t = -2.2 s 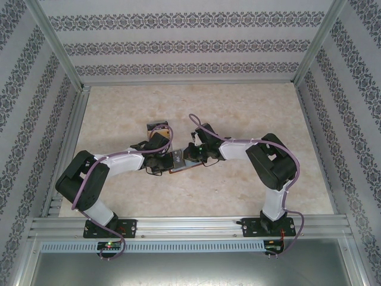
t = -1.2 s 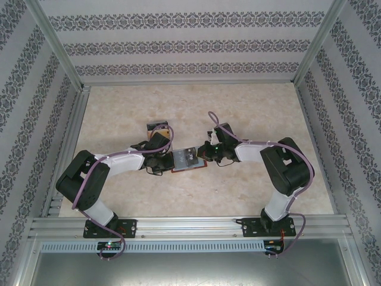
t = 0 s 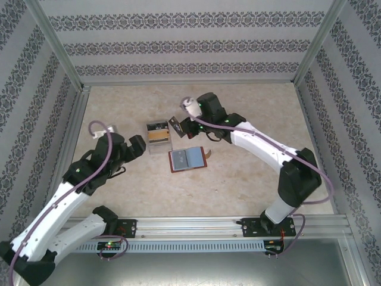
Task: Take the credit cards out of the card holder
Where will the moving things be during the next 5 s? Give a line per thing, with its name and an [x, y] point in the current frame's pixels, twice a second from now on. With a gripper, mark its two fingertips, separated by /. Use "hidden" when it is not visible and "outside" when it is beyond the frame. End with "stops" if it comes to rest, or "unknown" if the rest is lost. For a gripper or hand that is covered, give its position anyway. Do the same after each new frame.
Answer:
black credit card: [177, 126] [165, 125] [157, 124] stops
left gripper: [145, 147]/[141, 137] [131, 159]/[126, 149] [122, 166]/[116, 156] [122, 166]/[116, 157] [121, 166]/[115, 157] [121, 167]/[115, 157] [132, 163]/[126, 154] [158, 158]/[154, 149] [175, 160]/[172, 152] [184, 160]/[181, 153] [187, 160]/[185, 153]
right gripper: [181, 125]/[182, 127] [169, 125]/[170, 127] [161, 125]/[162, 127] [161, 127]/[162, 129] [161, 127]/[162, 131] [160, 126]/[161, 133] [163, 119]/[166, 126] [190, 138]/[194, 147] [203, 148]/[204, 157] [201, 150]/[202, 160] [200, 151]/[202, 161]

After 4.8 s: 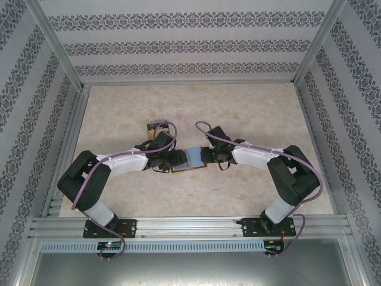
black credit card: [180, 160] [181, 160] [182, 159] [183, 159] [184, 159] [187, 157] stops
left gripper: [186, 160]/[184, 153] [188, 160]/[186, 153] [195, 159]/[192, 151] [198, 158]/[195, 150] [198, 158]/[195, 150] [199, 155]/[197, 147] [198, 156]/[196, 147] [197, 157]/[195, 148] [198, 158]/[195, 150] [200, 157]/[197, 149] [199, 155]/[196, 146]
right gripper: [201, 151]/[202, 160] [200, 153]/[201, 162] [200, 153]/[201, 162] [204, 149]/[205, 159] [212, 146]/[213, 155] [212, 146]/[213, 155] [209, 150]/[209, 159] [206, 154]/[207, 163] [207, 154]/[208, 163] [207, 154]/[208, 163] [209, 148]/[210, 157]

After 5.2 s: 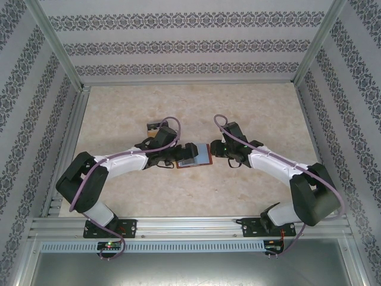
black credit card: [188, 155] [188, 155] [187, 155] [187, 155] [187, 155] [188, 154] [195, 152] [206, 144] [192, 132] [170, 124] [156, 122]
left gripper: [198, 154]/[195, 145] [185, 158]/[183, 150] [183, 159]/[182, 153] [183, 159]/[182, 153] [183, 159]/[182, 153] [183, 159]/[182, 153] [183, 159]/[182, 153] [184, 160]/[182, 153] [171, 145]/[169, 135] [144, 151]/[140, 141] [126, 160]/[120, 151]
right gripper: [211, 144]/[211, 154] [196, 147]/[197, 155] [192, 150]/[193, 157] [193, 151]/[193, 155] [193, 151]/[194, 155] [194, 151]/[195, 154] [201, 149]/[201, 152] [211, 143]/[211, 145] [197, 130]/[198, 133] [174, 124]/[175, 126] [161, 123]/[162, 125]

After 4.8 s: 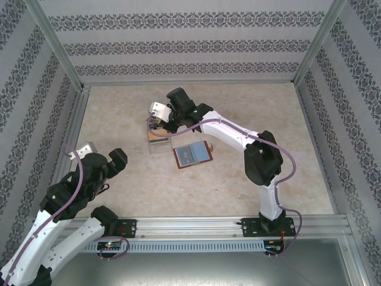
black credit card: [156, 120] [157, 124] [158, 127] stops
left gripper: [127, 159]/[121, 149] [125, 163]/[119, 153] [124, 163]/[118, 154] [124, 163]/[118, 154] [125, 164]/[119, 154] [129, 163]/[123, 154] [138, 162]/[133, 152] [149, 159]/[144, 149] [161, 157]/[157, 148] [171, 156]/[168, 148] [177, 156]/[174, 148]
right gripper: [161, 121]/[162, 123] [162, 125]/[163, 128] [163, 128]/[163, 130] [162, 127]/[163, 132] [160, 125]/[161, 131] [161, 120]/[163, 127] [171, 110]/[175, 120] [188, 106]/[190, 116] [199, 122]/[199, 131] [200, 141]/[201, 149] [199, 146]/[200, 155]

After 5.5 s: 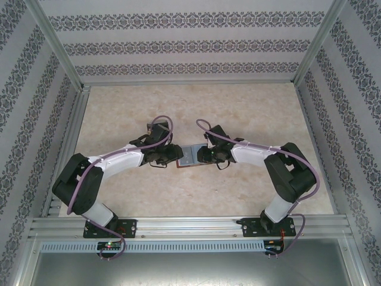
left gripper: [182, 155]/[180, 148] [187, 155]/[184, 148] [190, 156]/[187, 148] [194, 154]/[192, 146] [201, 151]/[198, 143] [200, 150]/[197, 141] [195, 149]/[192, 140] [184, 157]/[182, 149] [186, 158]/[184, 152] stops
right gripper: [198, 152]/[199, 160] [203, 150]/[204, 159] [205, 149]/[206, 158] [205, 149]/[205, 158] [204, 149]/[205, 158] [204, 147]/[205, 156] [206, 144]/[207, 153] [199, 146]/[200, 154] [196, 149]/[197, 155] [197, 150]/[197, 154] [199, 150]/[200, 153]

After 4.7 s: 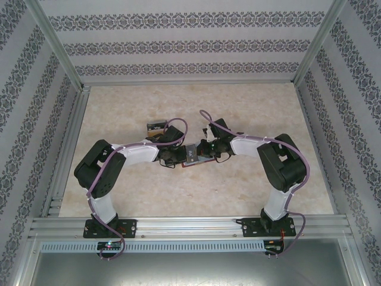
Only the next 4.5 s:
black credit card: [191, 154] [194, 153] [193, 153] [198, 151] [209, 146] [208, 134] [178, 121] [157, 121] [157, 127] [157, 128]
left gripper: [186, 159]/[185, 152] [186, 159]/[185, 152] [187, 159]/[186, 152] [187, 159]/[186, 152] [187, 157]/[186, 150] [180, 146]/[178, 137] [148, 147]/[143, 136] [126, 162]/[120, 151] [122, 166]/[115, 156] [122, 167]/[115, 156]
right gripper: [197, 150]/[198, 154] [201, 149]/[201, 153] [199, 149]/[200, 153] [203, 148]/[204, 151] [215, 144]/[215, 146] [213, 133]/[213, 135] [183, 121]/[184, 124] [162, 123]/[163, 125] [161, 128]/[162, 131] [161, 129]/[162, 133]

